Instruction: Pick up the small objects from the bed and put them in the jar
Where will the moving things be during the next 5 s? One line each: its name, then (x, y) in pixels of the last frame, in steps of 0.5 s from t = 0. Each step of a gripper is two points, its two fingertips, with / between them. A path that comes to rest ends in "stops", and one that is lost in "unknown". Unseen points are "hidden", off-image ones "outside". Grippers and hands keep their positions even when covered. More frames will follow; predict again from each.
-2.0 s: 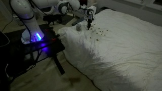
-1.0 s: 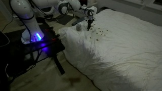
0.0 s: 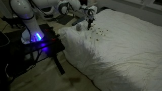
small brown food piece: (89, 30) (89, 30) (89, 29) (88, 27) (87, 23) (83, 19) (81, 18) (79, 18) (78, 21) stops
gripper: (88, 30)/(88, 29) (89, 30)/(88, 29) (88, 29)/(88, 29) (88, 26)/(88, 26) (87, 23)/(87, 23) (84, 21)/(83, 21) (81, 18)/(81, 18) (78, 19)/(78, 19) (77, 22)/(77, 22) stops

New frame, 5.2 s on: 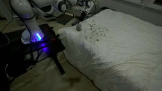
small brown food piece: (79, 23) (79, 23) (79, 24) (79, 28) stops
gripper: (78, 23)/(78, 23) (79, 23)/(79, 23) (79, 23)/(79, 23) (80, 24)/(78, 23) (81, 22)/(80, 22) (86, 16)/(85, 15) (92, 13)/(90, 12) (94, 15)/(92, 14) (94, 22)/(92, 21) (93, 25)/(91, 24) (92, 27)/(91, 25)

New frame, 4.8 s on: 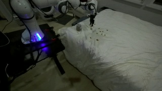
small brown food piece: (91, 29) (91, 29) (91, 29) (91, 29) (91, 29) (91, 29) (91, 28) (91, 27) (89, 25) (85, 21) (82, 17)
gripper: (92, 26)/(91, 25) (92, 28)/(91, 26) (92, 29)/(91, 27) (92, 30)/(91, 28) (91, 30)/(91, 29) (91, 30)/(91, 30) (91, 30)/(91, 30) (91, 28)/(91, 28) (89, 24)/(89, 24) (85, 20)/(85, 20) (82, 18)/(82, 18)

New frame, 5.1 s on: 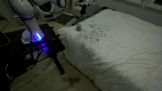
small brown food piece: (82, 17) (82, 18) (82, 18) (81, 19) (81, 20) (79, 20) (78, 20) (78, 21) (79, 23) (79, 24) (79, 27)
gripper: (81, 17)/(81, 17) (81, 18)/(81, 18) (82, 19)/(82, 19) (82, 20)/(82, 20) (80, 21)/(80, 21) (79, 21)/(79, 21) (78, 21)/(78, 21) (78, 22)/(78, 22) (79, 23)/(79, 23) (81, 24)/(79, 23) (80, 24)/(78, 23)

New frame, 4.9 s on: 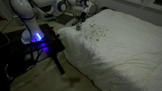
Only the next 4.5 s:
gripper: (81, 24)/(78, 23) (79, 24)/(77, 22) (81, 24)/(78, 23) (83, 25)/(81, 24) (83, 24)/(82, 24) (83, 24)/(83, 24) (82, 21)/(82, 21) (83, 19)/(83, 19) (90, 18)/(89, 17) (99, 15)/(95, 13)

